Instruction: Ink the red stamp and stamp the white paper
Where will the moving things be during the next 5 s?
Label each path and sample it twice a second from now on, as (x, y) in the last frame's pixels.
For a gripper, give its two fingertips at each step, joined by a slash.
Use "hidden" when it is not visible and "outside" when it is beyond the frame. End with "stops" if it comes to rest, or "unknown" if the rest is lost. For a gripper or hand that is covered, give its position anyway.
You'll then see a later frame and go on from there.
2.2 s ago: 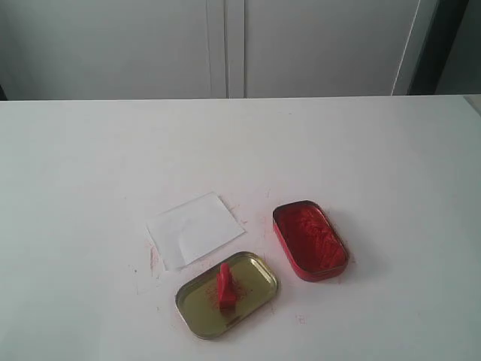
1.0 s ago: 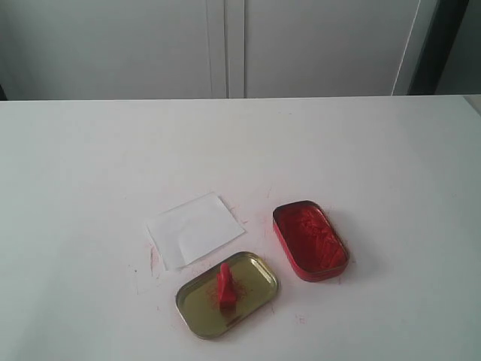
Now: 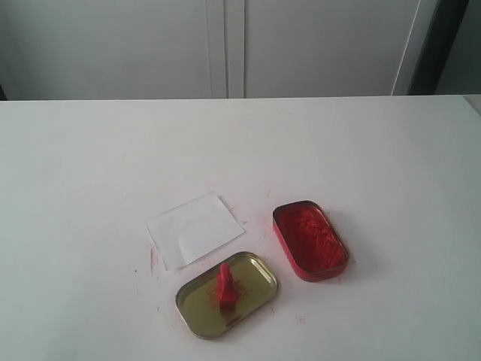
robot's left gripper: outside outside outside outside outside (54, 226)/(58, 226) (117, 214)/(120, 214) (160, 214)/(163, 215) (189, 232)/(192, 233) (205, 238)/(208, 238) (211, 246)/(214, 246)

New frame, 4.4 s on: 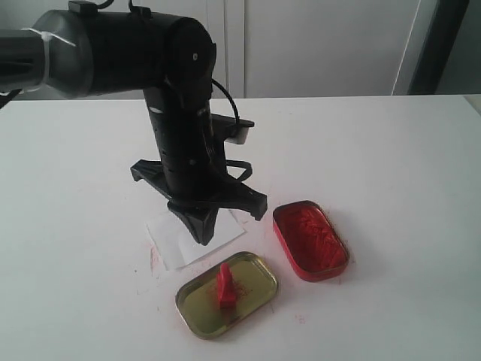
red stamp: (226, 287) (226, 287) (226, 287) (226, 287) (226, 287) (227, 279) (229, 270) (230, 260) (244, 246) (268, 222) (298, 214)
robot's left gripper: (204, 238)/(207, 238) (207, 247)/(211, 248) (225, 245)/(233, 245) (211, 262)/(244, 262) (213, 276)/(244, 276) (214, 283)/(240, 284) (220, 278)/(237, 279) (222, 250)/(239, 254) (236, 250)/(249, 259) (265, 218)/(276, 229) (304, 218)/(313, 229)

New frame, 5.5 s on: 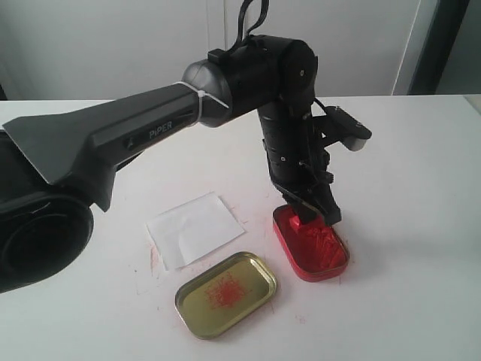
red stamp: (304, 214) (303, 229) (305, 232) (309, 226) (309, 230) (309, 232) (309, 232) (306, 230) (302, 222) (303, 214) (302, 215)
red ink tin: (310, 241) (311, 241) (313, 242) (313, 241) (313, 241) (313, 241) (313, 241) (310, 238) (306, 231) (307, 225) (305, 230)
robot's left gripper: (303, 211)/(313, 221) (300, 231)/(309, 241) (303, 233)/(311, 244) (308, 222)/(317, 233) (306, 235)/(314, 246) (307, 238)/(314, 249) (307, 236)/(314, 246) (305, 231)/(312, 242) (303, 221)/(310, 232) (305, 215)/(312, 226) (305, 215)/(311, 226)

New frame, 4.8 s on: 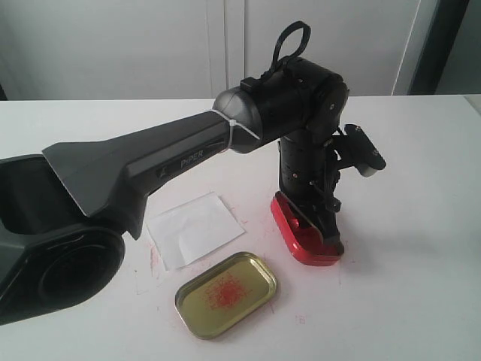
red stamp: (303, 214) (302, 215) (292, 204) (256, 178) (226, 184) (201, 207) (192, 209) (194, 213) (193, 222) stops
robot's left gripper: (305, 215)/(312, 226) (305, 214)/(312, 224) (304, 205)/(312, 215) (262, 170)/(271, 177) (232, 176)/(241, 182) (197, 210)/(206, 218) (192, 206)/(201, 212) (197, 206)/(206, 212) (193, 216)/(202, 223) (192, 222)/(201, 229) (191, 228)/(200, 235)

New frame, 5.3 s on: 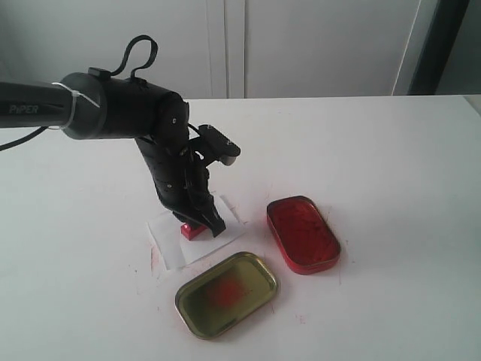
red stamp: (192, 223) (192, 223) (189, 210) (189, 205) (192, 191) (195, 177) (192, 168) (182, 165) (160, 163) (156, 180) (151, 192)
robot's left gripper: (190, 228)/(198, 234) (190, 221)/(198, 228) (188, 207)/(197, 215) (190, 199)/(198, 206) (183, 206)/(191, 213) (187, 183)/(196, 186) (188, 151)/(195, 148) (181, 165)/(187, 159) (158, 164)/(165, 158) (155, 182)/(161, 175) (153, 194)/(159, 187)

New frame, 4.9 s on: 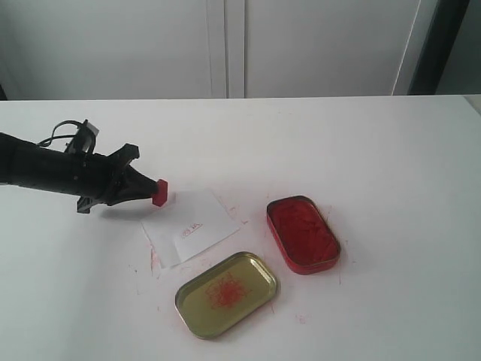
red stamp: (152, 192) (147, 193) (143, 194) (142, 195) stops
robot's left gripper: (153, 194)/(159, 187) (149, 195)/(155, 188) (135, 198)/(146, 185) (118, 196)/(127, 181) (113, 175)/(114, 173) (102, 208)/(104, 207) (114, 222)/(116, 221) (104, 222)/(107, 221) (98, 204)/(101, 204) (70, 204)/(73, 204) (68, 201)/(71, 201)

